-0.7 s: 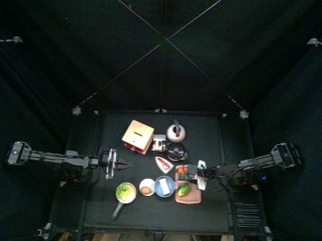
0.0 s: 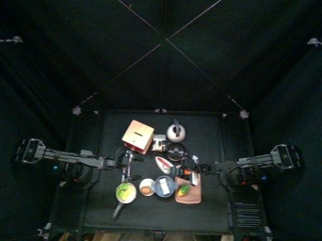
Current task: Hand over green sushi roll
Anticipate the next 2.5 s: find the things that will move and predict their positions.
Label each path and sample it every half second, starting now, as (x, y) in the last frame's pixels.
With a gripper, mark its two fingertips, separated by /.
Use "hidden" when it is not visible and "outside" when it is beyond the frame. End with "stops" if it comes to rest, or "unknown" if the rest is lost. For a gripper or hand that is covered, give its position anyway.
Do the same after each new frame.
green sushi roll: (173, 171) (165, 173) stops
robot's left gripper: (146, 164)/(144, 177) (160, 169)/(158, 182) (167, 167)/(166, 180) (168, 167)/(167, 180) stops
robot's right gripper: (179, 177)/(179, 168) (174, 178)/(173, 168) stops

